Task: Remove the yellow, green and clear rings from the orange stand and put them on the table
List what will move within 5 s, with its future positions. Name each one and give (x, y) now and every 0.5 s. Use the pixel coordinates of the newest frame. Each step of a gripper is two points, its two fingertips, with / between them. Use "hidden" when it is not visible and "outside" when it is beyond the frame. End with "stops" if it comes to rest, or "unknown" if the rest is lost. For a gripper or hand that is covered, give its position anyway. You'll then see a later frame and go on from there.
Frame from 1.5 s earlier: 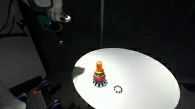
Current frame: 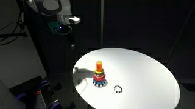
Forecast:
yellow ring: (99, 71) (99, 71) (99, 71) (99, 71) (99, 71) (99, 71) (99, 71) (99, 71) (100, 71) (101, 69) (102, 64)
gripper: (72, 49)/(69, 45) (81, 54)/(78, 50) (84, 61)/(82, 56) (87, 68)/(85, 62) (88, 70)/(87, 63) (88, 70)/(87, 64) (92, 71)/(91, 64) (97, 73)/(95, 66) (100, 75)/(97, 67) (101, 74)/(99, 69) (103, 69)/(101, 63)

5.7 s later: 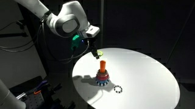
yellow ring: (99, 54) (94, 56) (93, 64) (91, 69) (91, 72) (92, 76) stops
gripper: (98, 59)/(97, 53) (93, 60)/(92, 55) (91, 68)/(91, 63) (90, 74)/(89, 68) (89, 76)/(88, 70) (90, 77)/(90, 70) (96, 76)/(95, 68) (100, 74)/(98, 66) (102, 75)/(100, 67) (102, 76)/(100, 69) (103, 75)/(102, 70)

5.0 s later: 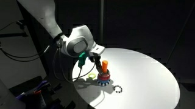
green ring: (104, 72) (105, 70) (106, 67) (106, 61) (104, 54) (98, 55) (94, 60) (93, 66) (92, 71) (92, 79) (91, 81)
gripper: (103, 75)/(102, 70) (103, 74)/(102, 69) (104, 71)/(103, 66) (104, 65)/(103, 60) (103, 58)/(101, 53) (95, 58)/(95, 53) (92, 62)/(92, 58) (91, 69)/(90, 64) (91, 73)/(90, 69) (91, 75)/(91, 68) (94, 74)/(93, 68)

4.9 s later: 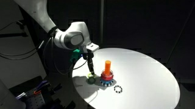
clear ring: (107, 73) (107, 73) (107, 73) (107, 73) (107, 73) (107, 73) (108, 73) (108, 73) (109, 71) (110, 66) (111, 60)
red ring: (107, 77) (107, 77) (107, 77) (107, 77) (107, 77) (107, 77) (107, 76) (108, 76) (108, 76) (109, 75) (111, 75)
blue ring: (107, 80) (107, 80) (107, 80) (107, 80) (107, 80) (107, 80) (107, 80) (107, 80) (108, 80) (109, 79) (111, 79)
gripper: (93, 75)/(93, 68) (97, 74)/(97, 67) (101, 73)/(100, 66) (103, 75)/(102, 68) (104, 77)/(104, 69) (105, 77)/(105, 69) (106, 77)/(105, 69) (106, 77)/(105, 70) (107, 76)/(106, 69) (109, 71)/(108, 64) (109, 65)/(108, 58)

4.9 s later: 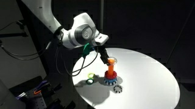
clear ring: (112, 61) (107, 57) (103, 56) (100, 61) (99, 69) (99, 76) (99, 78) (98, 80) (98, 81) stops
gripper: (109, 66)/(108, 59) (106, 60)/(105, 53) (100, 60)/(100, 53) (98, 64)/(97, 58) (97, 72)/(97, 66) (96, 80)/(97, 73) (96, 81)/(96, 74) (95, 81)/(95, 74) (93, 80)/(92, 73) (91, 76)/(88, 69) (87, 67)/(84, 61)

